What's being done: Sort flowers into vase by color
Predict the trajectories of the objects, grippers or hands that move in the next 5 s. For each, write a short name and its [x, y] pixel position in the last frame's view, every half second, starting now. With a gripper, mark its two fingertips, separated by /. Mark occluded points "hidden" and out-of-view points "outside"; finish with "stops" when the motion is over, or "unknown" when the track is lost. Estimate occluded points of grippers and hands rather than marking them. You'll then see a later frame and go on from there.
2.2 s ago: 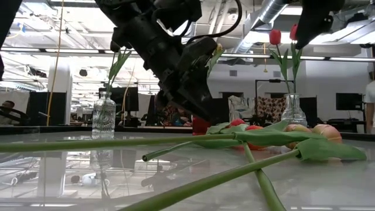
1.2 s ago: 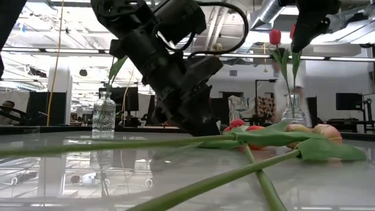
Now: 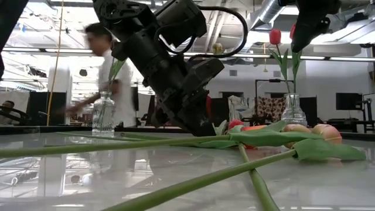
black tulip: [186, 139] [195, 139] [201, 137] [202, 130] [212, 59] [175, 40] [137, 22] [119, 21] [114, 32] [114, 36] [112, 46]
red tulip: [246, 157] [247, 157] [235, 157] [204, 157] stops
pink tulip: [267, 160] [268, 160] [257, 159] [229, 158] stops
robot's left gripper: [213, 142]/[213, 142] [212, 143]/[216, 141] [212, 143]/[216, 141] [221, 129]/[221, 129] [218, 61]/[218, 61] [177, 17]/[177, 17] [138, 14]/[138, 14] [120, 23]/[120, 23] [116, 30]/[116, 30] [116, 37]/[116, 37] [114, 38]/[115, 38]

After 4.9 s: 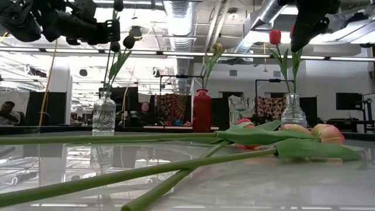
black tulip: [113, 39] [107, 73] stops
robot's left gripper: [114, 38]/[114, 38] [104, 40]/[110, 41] [96, 34]/[104, 34] [130, 33]/[134, 29] [166, 61]/[167, 57] [204, 91]/[208, 86] [223, 108]/[232, 96] [223, 125]/[233, 112] [227, 149]/[241, 135] [229, 147]/[242, 133] [231, 146]/[245, 132]

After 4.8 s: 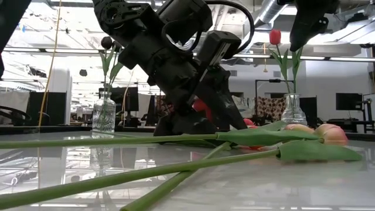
red tulip: [206, 158] [206, 158] [204, 157] [210, 125] [213, 90] [216, 48] [215, 26] [218, 24] [220, 22] [223, 21] [235, 20]
pink tulip: [231, 159] [231, 159] [227, 158] [228, 154] stops
pale pink tulip: [200, 137] [199, 137] [197, 142] [209, 123] [208, 146] stops
robot's left gripper: [231, 146]/[244, 132] [232, 145]/[244, 133] [236, 141]/[238, 138] [238, 127]/[238, 127] [238, 71]/[238, 71] [222, 24]/[222, 24] [224, 7]/[224, 7] outside outside outside outside
robot's right gripper: [292, 43]/[293, 51] [292, 43]/[293, 51] [292, 43]/[294, 51] [292, 43]/[294, 51] [290, 28]/[291, 38] [273, 8]/[276, 16] outside outside outside outside outside

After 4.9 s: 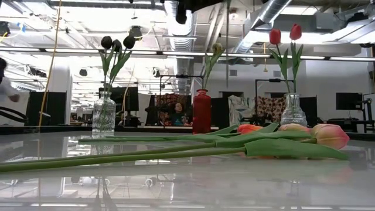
red tulip: [229, 21] [262, 16] [290, 5] [297, 9] [305, 13] [310, 17] [310, 22] [310, 26] [309, 30] [306, 32] [303, 35]
robot's left gripper: outside [222, 2]/outside [222, 6]/[226, 1] stops
robot's right gripper: outside outside outside outside outside outside/[309, 0] [307, 7]/[308, 8] [306, 10]/[308, 10] [308, 14]/[310, 15] [301, 18]/[303, 18] [300, 19]/[302, 19]

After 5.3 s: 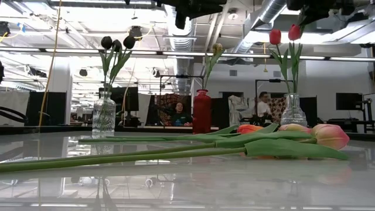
red tulip: [301, 36] [298, 43] [294, 53] [286, 68] [281, 73] stops
orange tulip: [200, 136] [200, 136] [200, 136] [200, 136] [200, 136] [200, 136] [200, 136] [200, 136] [200, 136] [202, 135] [210, 124]
orange tulip: [204, 139] [204, 139] [204, 139] [204, 139] [204, 139] [204, 139] [204, 139] [204, 139] [204, 139] [205, 139] [209, 133]
robot's left gripper: [223, 8]/[226, 2] [223, 8]/[226, 3] [223, 9]/[226, 3] [220, 8]/[223, 2] [210, 10]/[212, 6] [204, 26]/[206, 21] [218, 58]/[221, 54] [217, 111]/[221, 110] [210, 134]/[213, 135] [205, 142]/[207, 142] [220, 127]/[220, 127]
robot's right gripper: [299, 22]/[301, 22] [294, 29]/[297, 29] [289, 34]/[297, 35] [293, 36]/[304, 39] [305, 23]/[314, 29] [301, 12]/[306, 24] [289, 13]/[292, 26] [276, 4]/[278, 19] [258, 25]/[262, 35] [247, 33]/[252, 43] [250, 15]/[254, 28]

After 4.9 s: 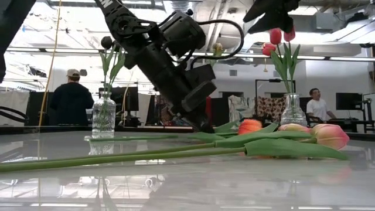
orange tulip: [204, 133] [234, 87] [249, 42] [245, 26] [251, 15] [256, 7] [261, 7] [266, 7] [270, 7] hidden hidden
orange tulip: [206, 137] [215, 126] [198, 138] stops
robot's left gripper: [213, 135]/[213, 135] [250, 81]/[251, 81] [262, 36]/[262, 35] [258, 12]/[258, 12] outside outside outside outside [253, 6]/[255, 2] [258, 37]/[261, 33] [257, 48]/[260, 44]
robot's right gripper: [247, 21]/[252, 32] [258, 1]/[261, 16] outside/[271, 1] outside outside outside outside outside outside outside outside

